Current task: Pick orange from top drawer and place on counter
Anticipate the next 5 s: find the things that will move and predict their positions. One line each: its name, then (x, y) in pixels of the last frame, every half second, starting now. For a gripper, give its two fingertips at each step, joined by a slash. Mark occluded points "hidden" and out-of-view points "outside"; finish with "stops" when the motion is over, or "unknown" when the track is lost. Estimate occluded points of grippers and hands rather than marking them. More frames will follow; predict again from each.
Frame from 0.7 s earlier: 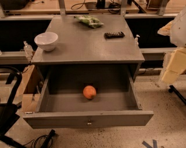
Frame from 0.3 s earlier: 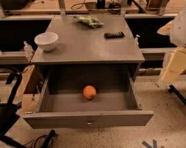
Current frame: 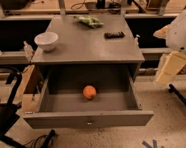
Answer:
orange: (90, 92) (90, 92) (90, 92) (90, 92) (90, 92) (90, 92) (90, 92) (90, 92) (90, 92) (89, 92) (90, 85)
robot gripper: (154, 35)/(155, 85) (141, 44)/(140, 91) (132, 51)/(129, 96) (124, 56)/(122, 99) (118, 59)/(116, 99) (107, 67)/(104, 103) (101, 72)/(98, 105) (96, 77)/(93, 105) (90, 82)/(87, 105) (86, 84)/(85, 99) (86, 78)/(86, 93)

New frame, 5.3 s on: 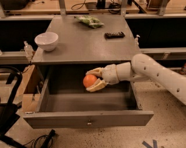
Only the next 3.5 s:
orange: (90, 81) (99, 60) (99, 47) (98, 41) (99, 45) stops
robot gripper: (86, 73)/(87, 90) (95, 52)/(95, 69) (95, 39)/(95, 55) (95, 34)/(94, 49) (96, 39)/(94, 53) (96, 38)/(94, 52) (96, 38)/(94, 53) (95, 39)/(93, 54)

